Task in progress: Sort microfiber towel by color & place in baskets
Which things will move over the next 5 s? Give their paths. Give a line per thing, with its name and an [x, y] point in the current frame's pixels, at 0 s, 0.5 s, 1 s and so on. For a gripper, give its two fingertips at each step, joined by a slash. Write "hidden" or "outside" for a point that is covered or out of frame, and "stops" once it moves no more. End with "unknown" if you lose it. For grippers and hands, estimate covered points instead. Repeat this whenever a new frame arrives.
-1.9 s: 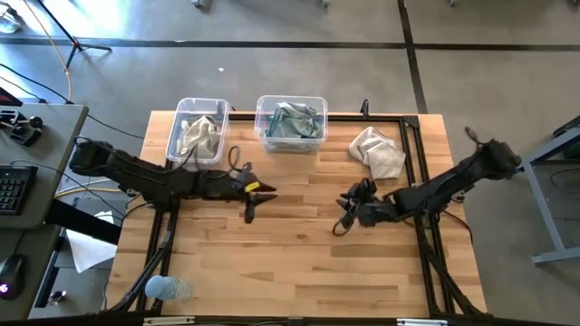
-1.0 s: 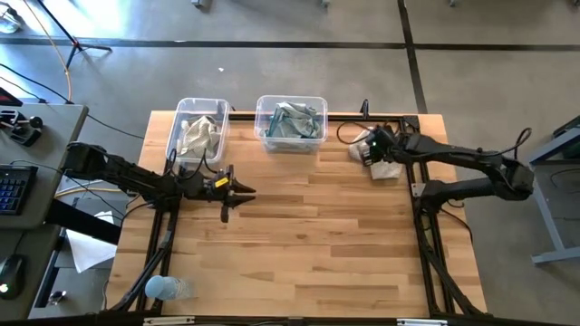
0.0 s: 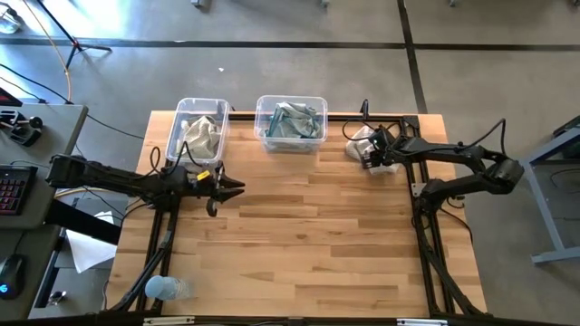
beige microfiber towel: [373, 150] [371, 150] [366, 152] [359, 157] [349, 175] [338, 188] [318, 178] [297, 163] [276, 148] stops
robot's left gripper: [246, 186]/[245, 190] [238, 185]/[238, 190] [234, 185]/[234, 189] stops
robot's right gripper: [374, 164]/[382, 163] [372, 164]/[379, 162] [369, 166]/[374, 165] [368, 169]/[368, 169] [359, 187]/[359, 187] [349, 194]/[349, 194] [328, 182]/[328, 182] [296, 148]/[296, 148] [275, 137]/[275, 137] [275, 142]/[275, 142] [275, 143]/[275, 143]

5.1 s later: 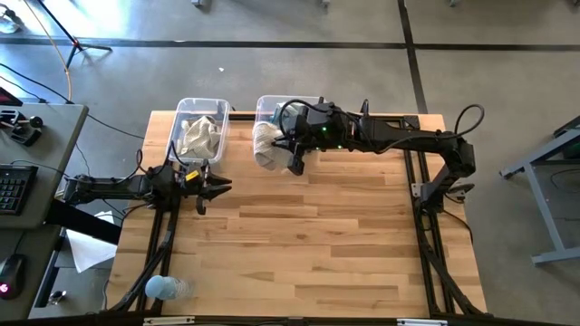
beige microfiber towel: [272, 147] [274, 165] [274, 172] [273, 175] [271, 177] [270, 178] [263, 174] [229, 142] [196, 113] [188, 110] [199, 123]
robot's left gripper: [232, 183]/[232, 187] [232, 185]/[232, 189] [227, 175]/[226, 181] [236, 164]/[235, 178] [269, 167]/[269, 182] [276, 172]/[276, 186] [274, 174]/[274, 176] [239, 131]/[240, 132] [192, 92]/[194, 93] [184, 88]/[186, 88] [199, 99]/[201, 100]
robot's right gripper: [275, 143]/[275, 143] [277, 160]/[277, 160] [278, 170]/[278, 169] [277, 174]/[277, 173] [273, 176]/[273, 176] [271, 177]/[271, 177] [273, 175]/[275, 171] [294, 176]/[297, 169] [302, 199]/[307, 194] stops

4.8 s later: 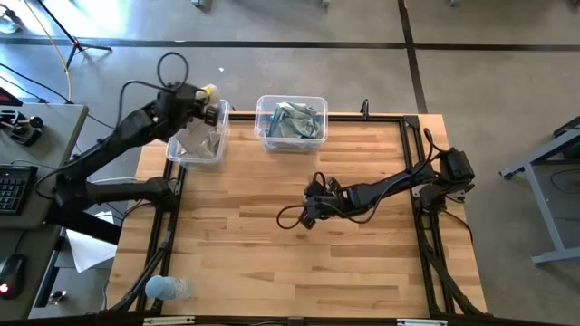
robot's left gripper: [198, 98]/[200, 98] [206, 119]/[208, 119] [204, 123]/[209, 123] [198, 116]/[207, 118] [198, 119]/[207, 122] [195, 120]/[203, 125] [197, 125]/[205, 130] [198, 123]/[207, 127] [201, 117]/[210, 120] [193, 112]/[202, 117] [191, 123]/[199, 129]

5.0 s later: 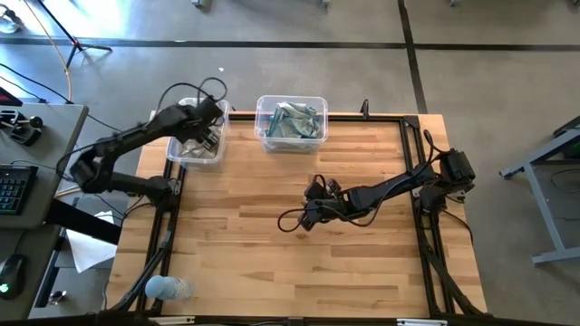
robot's left gripper: [191, 123]/[199, 129] [196, 131]/[203, 137] [189, 124]/[197, 129] [221, 144]/[225, 152] [237, 173]/[237, 183] [230, 185]/[228, 195] stops
robot's right gripper: [302, 203]/[306, 198] [302, 203]/[306, 198] [302, 203]/[306, 198] [301, 203]/[306, 198] [301, 203]/[306, 198] [301, 203]/[306, 198] [301, 203]/[306, 197] [309, 203]/[310, 202] [312, 208]/[312, 208] [337, 195]/[337, 195] [351, 191]/[351, 191]

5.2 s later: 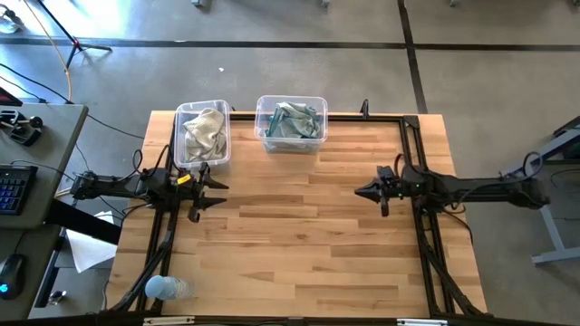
robot's right gripper: [354, 192]/[354, 192] [361, 202]/[361, 202] stops

